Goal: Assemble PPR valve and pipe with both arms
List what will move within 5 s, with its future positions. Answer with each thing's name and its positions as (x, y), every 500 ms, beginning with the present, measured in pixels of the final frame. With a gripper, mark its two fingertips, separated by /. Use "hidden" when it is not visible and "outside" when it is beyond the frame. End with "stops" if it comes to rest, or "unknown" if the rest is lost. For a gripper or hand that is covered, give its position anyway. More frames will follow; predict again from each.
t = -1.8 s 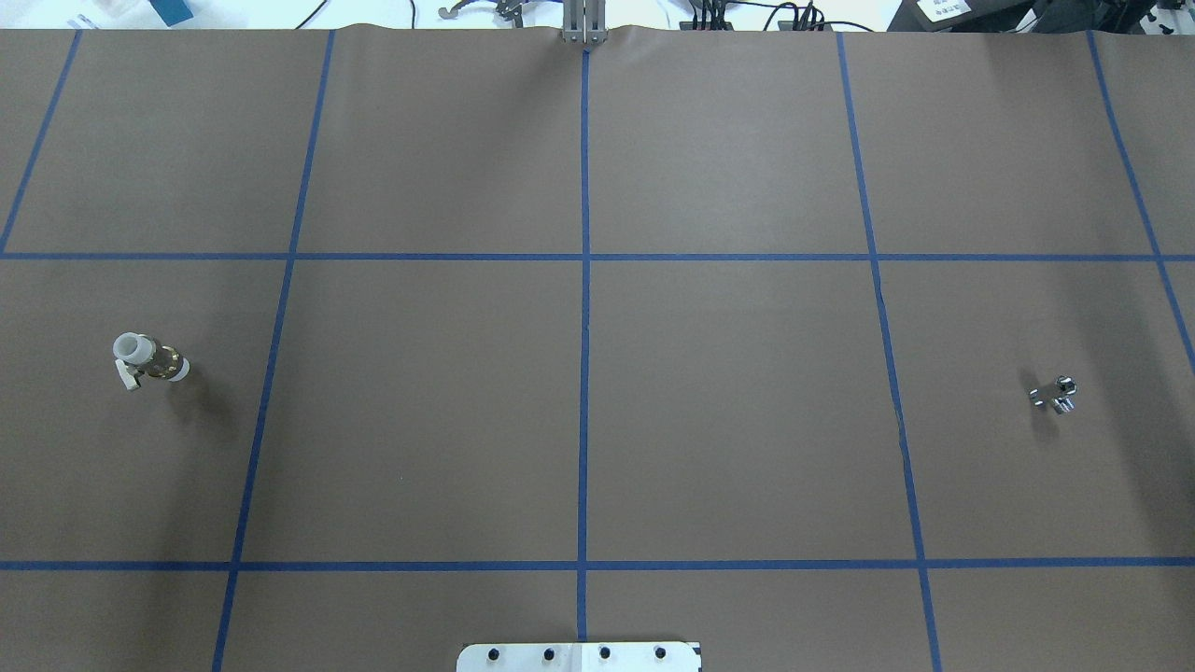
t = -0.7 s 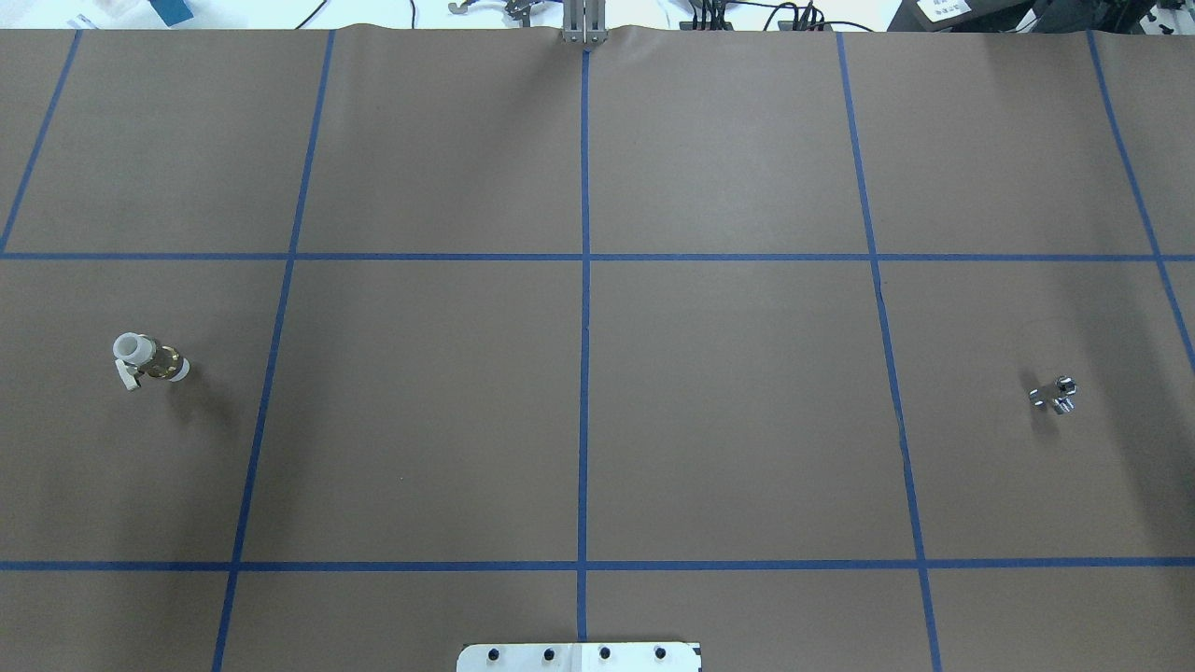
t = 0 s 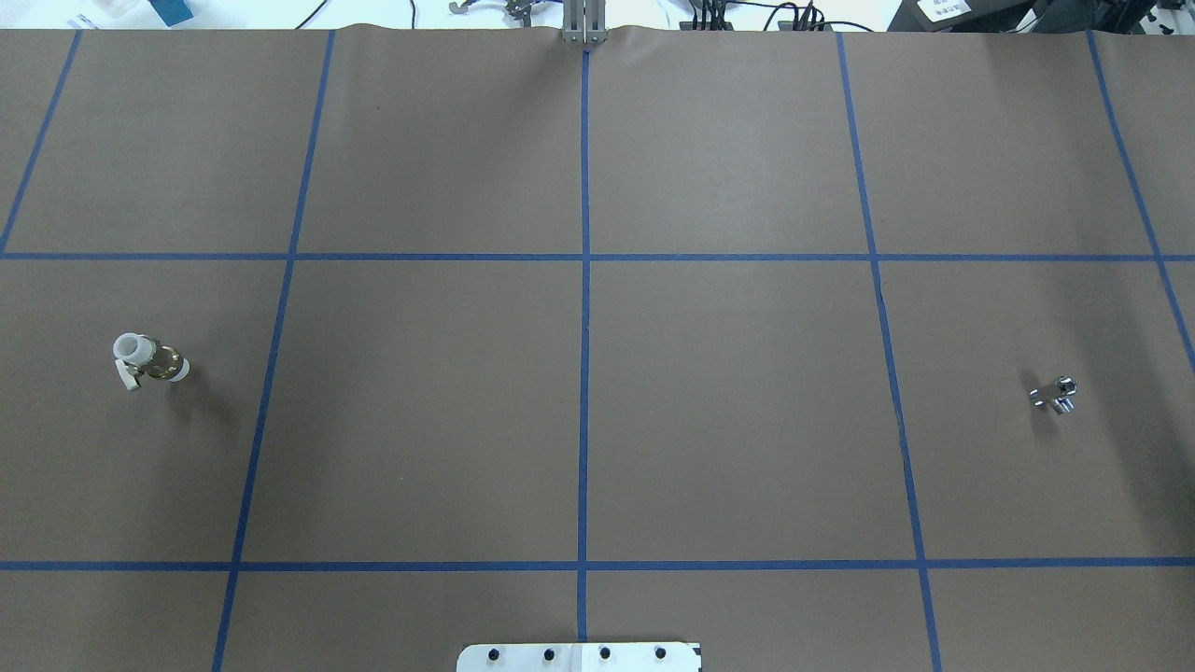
white and brass PPR valve: (151, 358) (151, 358) (151, 358) (151, 358) (151, 358) (151, 358) (151, 358) (151, 358) (165, 359) (270, 363) (376, 367)
robot's left gripper: outside outside (58, 298)/(125, 317) (89, 331)/(155, 346) (103, 332)/(169, 347) (117, 330)/(177, 344) (115, 334)/(176, 350) (119, 347)/(173, 361) (136, 351)/(167, 359) (165, 339)/(199, 346) (330, 359)/(365, 362)

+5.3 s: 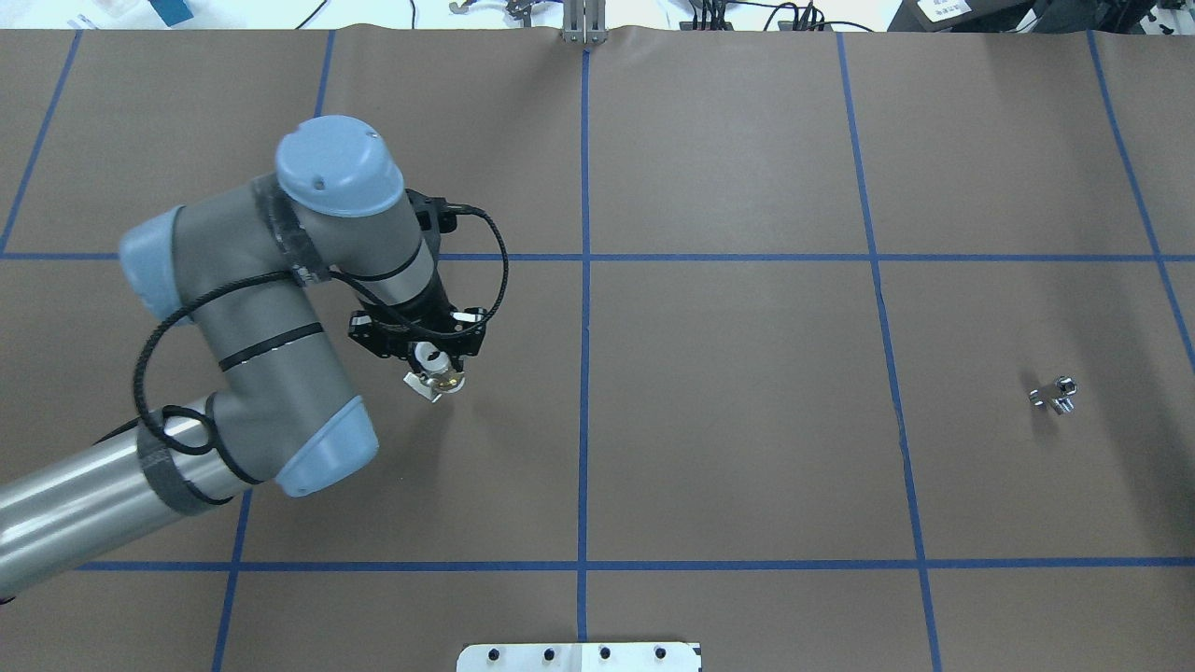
white and brass PPR valve: (437, 370) (491, 365) (546, 360) (584, 357) stops
robot's left gripper: (420, 364)/(456, 364) (529, 341)/(564, 338) (565, 349)/(599, 346) (569, 352)/(603, 350) (568, 352)/(601, 349) (551, 342)/(609, 339) (521, 344)/(597, 339) (402, 360)/(480, 367) (307, 365)/(381, 383) stops
robot's right gripper: outside outside outside outside outside outside outside outside (1110, 283)/(1174, 281) (1055, 341)/(1119, 331) (1036, 371)/(1097, 357)

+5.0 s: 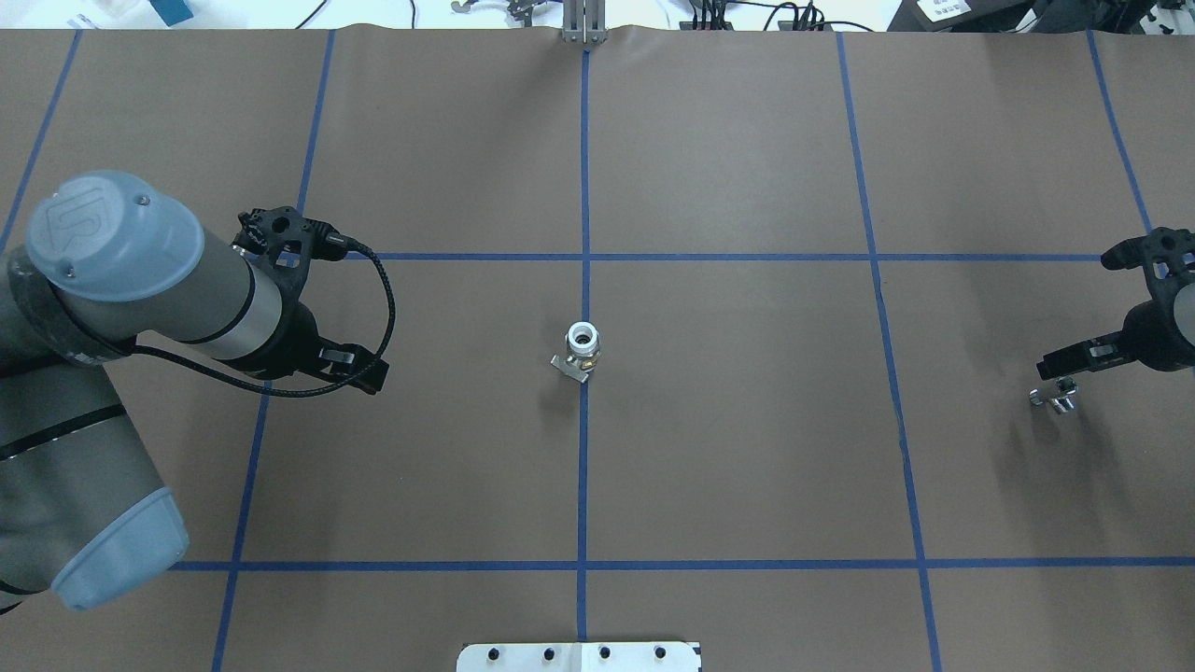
chrome pipe fitting: (1055, 396) (1055, 396) (1055, 396) (1051, 392) (1007, 357) (911, 315) (785, 303) (685, 308) (594, 318) (581, 325) (583, 326)
robot's left gripper: (298, 365)/(373, 384) (298, 366)/(373, 384) (299, 367)/(374, 385) (299, 367)/(374, 385) (262, 346)/(338, 365) (194, 317)/(269, 344) stops
robot's right gripper: (1035, 370)/(1096, 357) (1021, 381)/(1082, 367) (1026, 387)/(1058, 379) (1026, 380)/(1044, 376) (979, 339)/(998, 335) (881, 294)/(902, 293) (742, 287)/(764, 289) (634, 292)/(657, 295) (573, 302)/(596, 305) (566, 309)/(588, 312) (568, 311)/(590, 313)

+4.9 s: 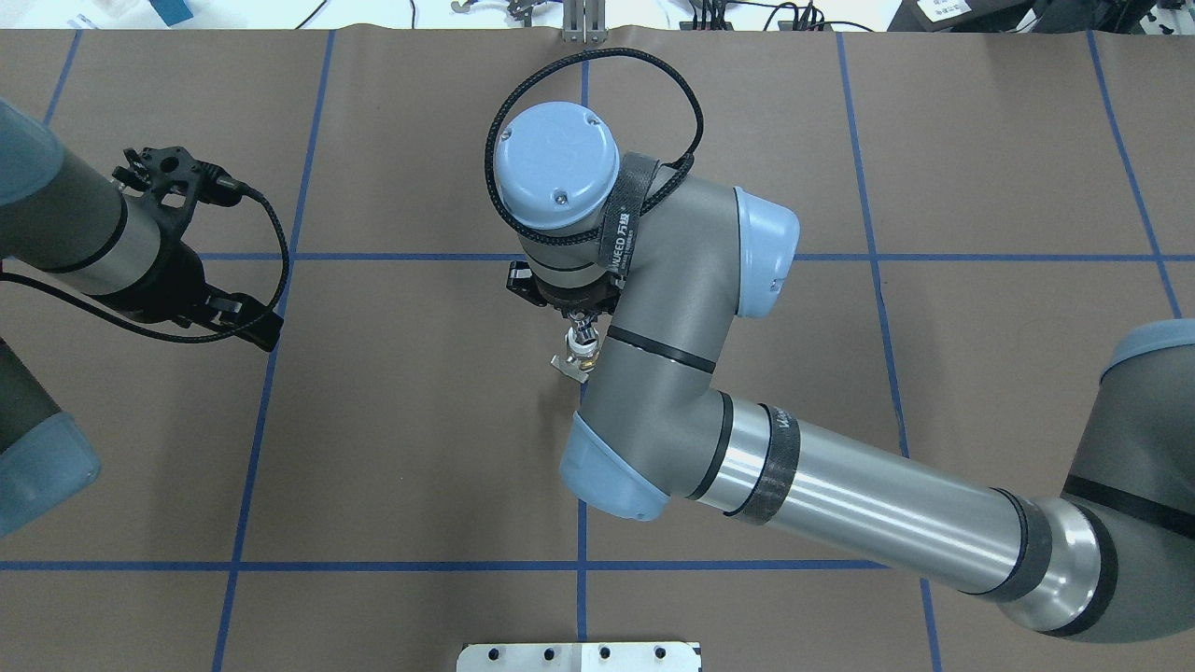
robot's left gripper: (195, 319)/(271, 341) (195, 319)/(271, 342) (195, 319)/(271, 341) (196, 319)/(272, 341) (197, 319)/(273, 341) (197, 319)/(273, 341) (197, 320)/(273, 341) (198, 319)/(273, 341) (198, 318)/(273, 340) (196, 317)/(271, 339) (115, 280)/(190, 308)
robot's right gripper: (568, 310)/(590, 312) (567, 315)/(589, 318) (568, 316)/(589, 319) (570, 315)/(592, 317) (571, 317)/(593, 319) (572, 317)/(594, 320) (561, 315)/(607, 321) (547, 311)/(622, 320) (547, 310)/(622, 319) (564, 257)/(641, 270) (713, 194)/(790, 197)

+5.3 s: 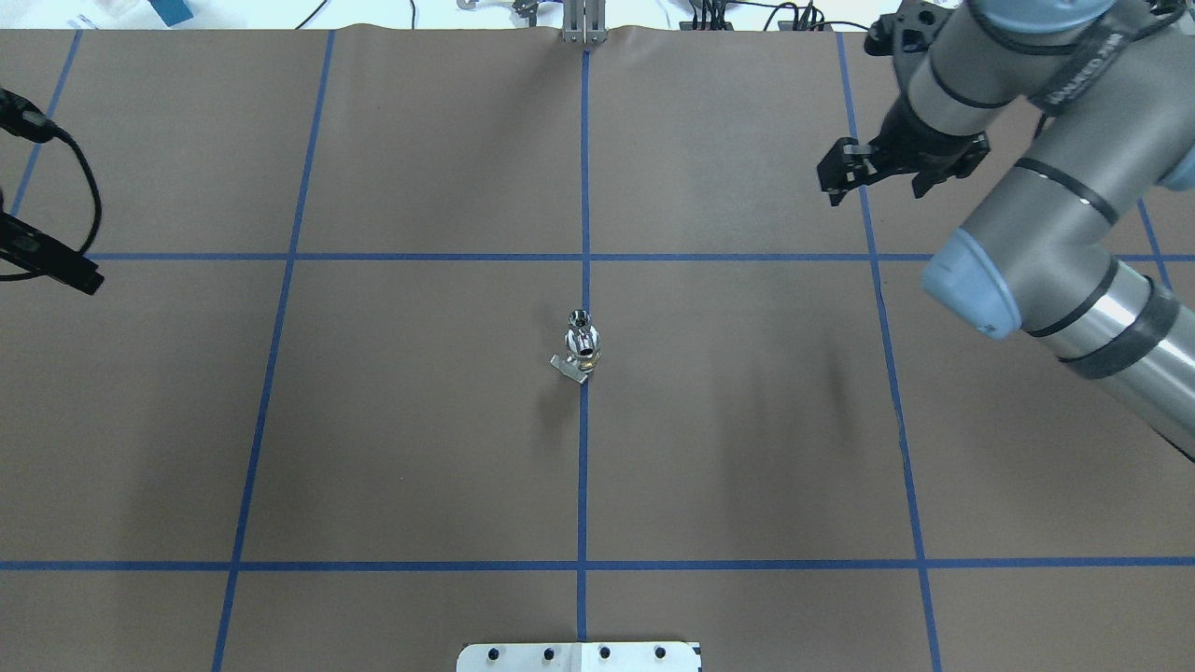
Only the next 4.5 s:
robot's left gripper: (12, 248)/(86, 284) outside outside outside outside outside outside outside outside outside
robot's right gripper: (834, 199)/(910, 191) (1034, 211)/(1107, 192) (1174, 237)/outside outside outside outside outside outside outside outside

